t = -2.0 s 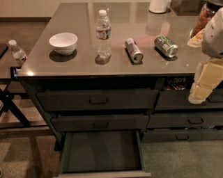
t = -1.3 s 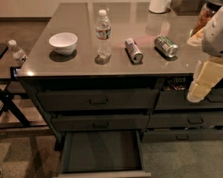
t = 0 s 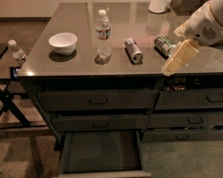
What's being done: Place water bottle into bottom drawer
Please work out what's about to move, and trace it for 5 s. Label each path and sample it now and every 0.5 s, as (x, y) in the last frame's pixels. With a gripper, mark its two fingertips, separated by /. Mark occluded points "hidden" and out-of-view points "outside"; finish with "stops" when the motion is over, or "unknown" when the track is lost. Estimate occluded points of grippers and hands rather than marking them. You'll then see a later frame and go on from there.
robot gripper with tan fingers: (166, 73)/(175, 32) (156, 69)/(171, 34) (146, 58)/(167, 31) (141, 58)/(160, 31) (132, 55)/(151, 30) (123, 51)/(140, 27) (116, 50)/(133, 29) (109, 50)/(125, 31) (105, 49)/(121, 31) (104, 48)/(118, 30) (102, 47)/(115, 28)

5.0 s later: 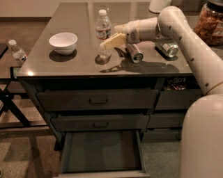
clear plastic water bottle: (103, 36) (103, 36) (103, 36) (103, 35) (103, 35) (102, 35) (102, 34) (102, 36) (102, 37) (104, 39) (107, 44)
robot gripper with tan fingers: (102, 47)/(115, 28) (100, 46)/(113, 28) (95, 46)/(108, 28) (95, 43)/(103, 30) (94, 40)/(99, 32) (95, 39)/(98, 32) (94, 39)/(98, 31) (94, 41)/(98, 33) (94, 42)/(98, 34) (95, 44)/(99, 36) (98, 49)/(102, 41)

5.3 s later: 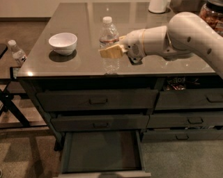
clear plastic water bottle: (109, 47) (114, 53) (119, 59) (121, 69) (120, 92) (118, 110) (115, 119) (111, 128) (109, 133) (109, 137) (109, 141)
robot gripper with tan fingers: (100, 52)/(103, 44) (104, 59)/(108, 49) (108, 65)/(112, 55) (110, 74)/(114, 64) (109, 96)/(113, 87) (108, 112)/(112, 104) (105, 121)/(109, 113) (101, 129)/(105, 122) (100, 134)/(104, 127) (100, 137)/(104, 131) (100, 141)/(104, 134)

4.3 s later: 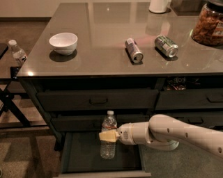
clear plastic water bottle: (109, 136) (109, 140) (109, 144) (107, 146) (106, 149) (104, 151) (105, 152) (105, 152) stops
robot gripper with tan fingers: (100, 136)/(104, 129) (100, 140)/(104, 133) (101, 143)/(104, 137) (100, 145)/(103, 139) (98, 147)/(102, 142) (98, 149)/(101, 144) (98, 150)/(102, 144) (98, 150)/(102, 145) (98, 151)/(102, 145) (100, 151)/(104, 146) (100, 151)/(104, 146)

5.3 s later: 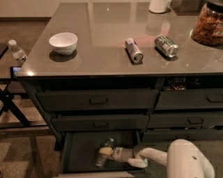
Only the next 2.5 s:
robot gripper with tan fingers: (99, 151)/(103, 146) (98, 151)/(102, 146) (97, 151)/(101, 146) (96, 151)/(100, 146) stops

